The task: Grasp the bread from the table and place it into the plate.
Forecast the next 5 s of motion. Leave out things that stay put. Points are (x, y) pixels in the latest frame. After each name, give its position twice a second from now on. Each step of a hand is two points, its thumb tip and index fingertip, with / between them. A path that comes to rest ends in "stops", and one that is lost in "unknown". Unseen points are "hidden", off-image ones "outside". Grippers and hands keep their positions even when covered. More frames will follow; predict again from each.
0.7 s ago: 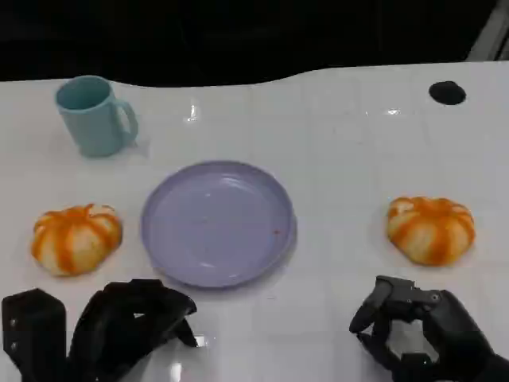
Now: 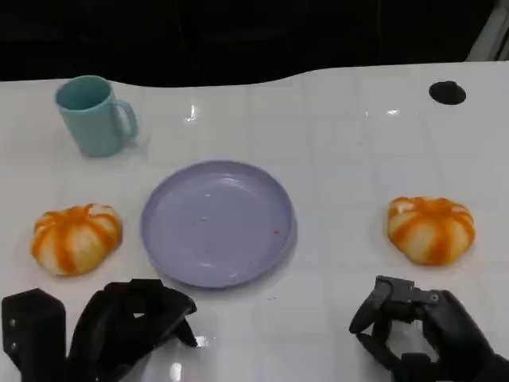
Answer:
orange striped bread bun: (431, 231) (431, 231) (431, 231) (431, 231) (431, 231) (431, 231) (431, 230) (432, 224) (434, 223) (436, 214) (429, 197)
right robot hand: (358, 335)/(352, 329) (365, 330)/(354, 284) (372, 325)/(357, 239) (383, 315)/(364, 197) (404, 288)/(387, 173) (410, 269)/(397, 167) (407, 264)/(398, 169) (406, 258)/(392, 175) (401, 245)/(387, 207) (398, 232)/(392, 223) (393, 221)/(392, 216)

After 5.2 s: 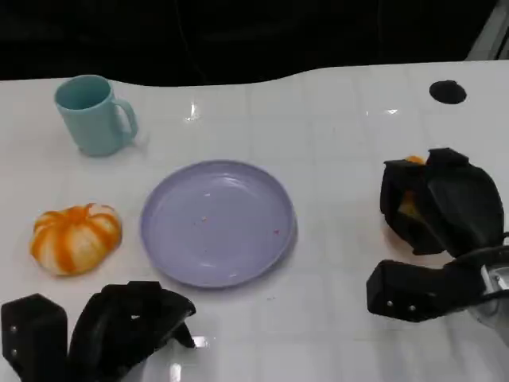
orange striped bread bun: (421, 189) (372, 173) (321, 177) (270, 181) (238, 193) (211, 208) (190, 220) stops
right robot hand: (387, 216)/(387, 212) (346, 202)/(341, 197) (298, 207)/(293, 202) (250, 212)/(245, 207) (231, 226)/(218, 195) (220, 241)/(195, 177) (220, 255)/(188, 172) (264, 263)/(241, 214) (304, 275)/(289, 253) (323, 298)/(312, 280) (343, 322)/(335, 306)

